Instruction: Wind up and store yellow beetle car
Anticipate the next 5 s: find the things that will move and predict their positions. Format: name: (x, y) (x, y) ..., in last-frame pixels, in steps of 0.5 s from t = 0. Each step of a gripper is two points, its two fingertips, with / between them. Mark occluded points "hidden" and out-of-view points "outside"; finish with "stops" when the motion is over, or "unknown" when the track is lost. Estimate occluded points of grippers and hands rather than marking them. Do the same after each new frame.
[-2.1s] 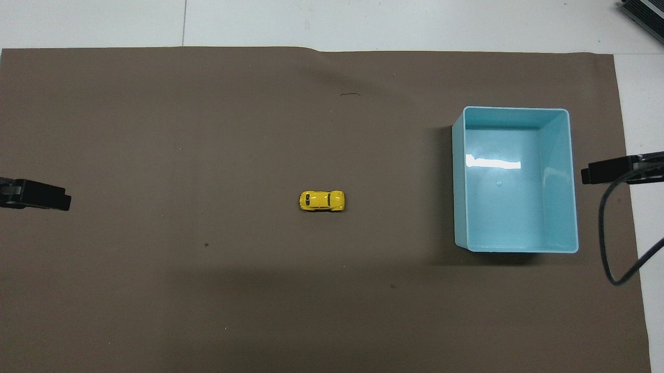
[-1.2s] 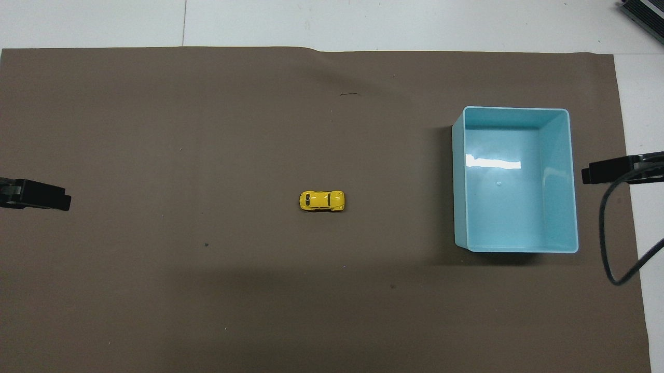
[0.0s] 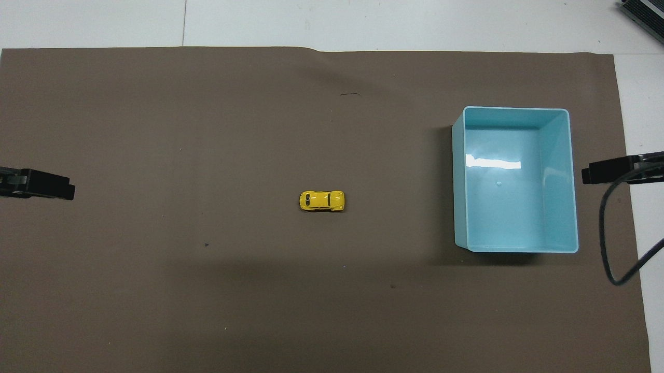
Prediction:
robot's left gripper: (80, 184)/(20, 184) (115, 167)/(58, 176) (143, 147)/(97, 174) (182, 134)/(156, 176) (230, 135)/(232, 178) (271, 142)/(278, 181) (314, 172)/(319, 208) (315, 173)/(322, 207) (318, 177)/(325, 208) (320, 183)/(325, 209) (321, 189)/(324, 206)

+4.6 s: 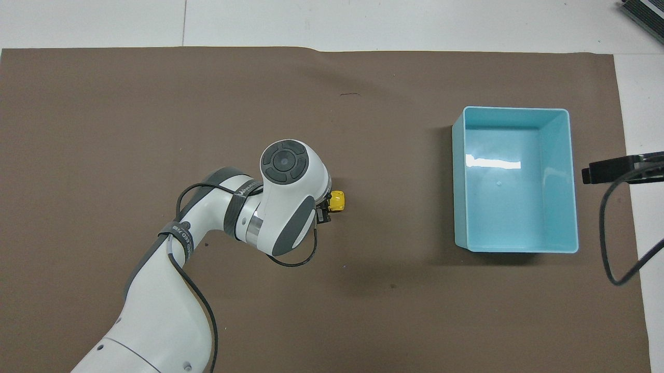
yellow beetle toy car: (322, 201) (322, 199) (312, 198) (300, 198) (279, 198) (281, 198) (343, 195) (428, 188) stops
robot's left gripper: (320, 186)/(325, 209) (320, 189)/(323, 206) (307, 189)/(310, 206) (287, 188)/(289, 205) (274, 188)/(276, 205) (266, 182)/(269, 213) (261, 178)/(265, 214) (256, 165)/(254, 203) (224, 142)/(212, 183) (182, 153)/(152, 188) (138, 175)/(95, 200)

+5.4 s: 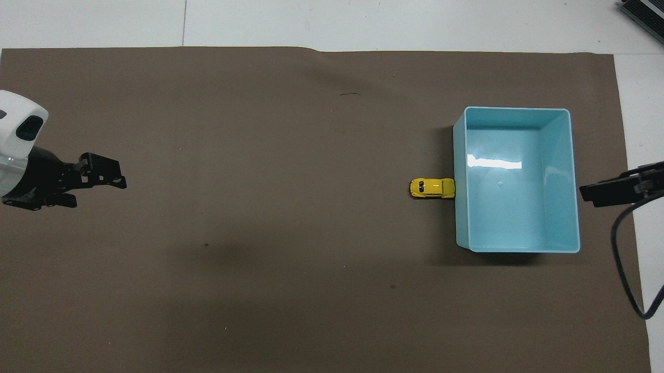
robot's left gripper: (108, 190)/(57, 198) (75, 192)/(13, 194) (65, 193)/(2, 195) (58, 193)/outside (60, 192)/outside (59, 191)/outside (54, 191)/outside (54, 191)/outside (55, 191)/outside (52, 191)/outside (48, 191)/outside
robot's right gripper: (637, 170)/(586, 195) (611, 165)/(574, 207) (574, 160)/(553, 210) (534, 152)/(526, 202) (488, 147)/(486, 194) (473, 148)/(477, 193) (462, 151)/(467, 194) (442, 159)/(448, 199) (436, 166)/(442, 204) (431, 170)/(435, 205) (429, 172)/(434, 207)

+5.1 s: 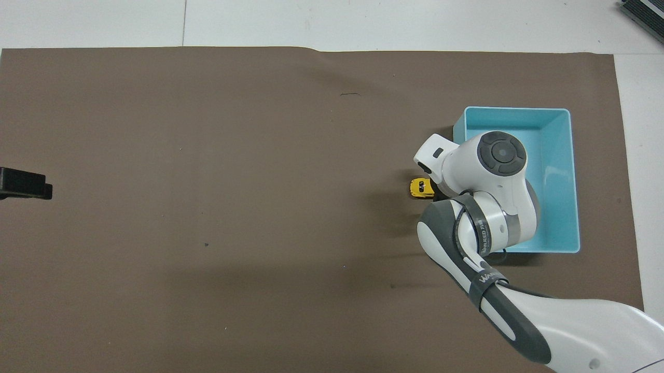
yellow beetle toy car: (432, 188) (432, 193) (432, 191) (425, 179) (441, 171) (471, 170) (497, 179) (510, 189) (513, 194) (511, 195) (505, 195)
robot's right gripper: (429, 173)/(434, 207) (429, 180)/(432, 200) (429, 179)/(431, 196) (419, 165)/(420, 183) (428, 159)/(429, 178) (476, 160)/(477, 179) (508, 172)/(511, 190) (511, 183)/(514, 202) (511, 186)/(514, 203) (505, 186)/(508, 203) (502, 186)/(504, 203)

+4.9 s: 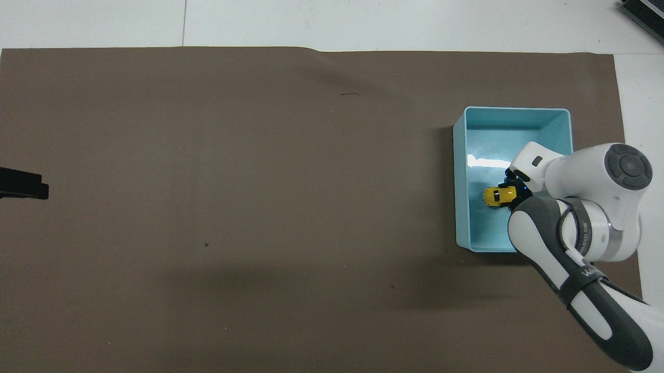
robot's right gripper: (502, 186)/(505, 203) (501, 185)/(503, 202) (500, 181)/(504, 206) (502, 174)/(507, 210) (505, 166)/(511, 202) (518, 146)/(523, 186) (519, 141)/(522, 181) (520, 132)/(522, 174) (536, 133)/(532, 179) (549, 138)/(533, 183) (561, 143)/(530, 180)

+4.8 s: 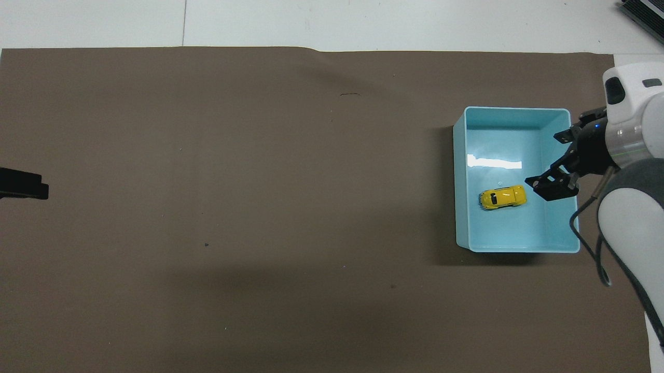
robot's right gripper: (558, 141)/(531, 180) (573, 145)/(533, 174) (603, 157)/(558, 178) (631, 173)/(581, 179) (619, 180)/(565, 180) (626, 183)/(570, 183) (625, 181)/(568, 182) (627, 181)/(570, 181) (627, 173)/(570, 174) (626, 173)/(570, 173) (624, 167)/(567, 168)

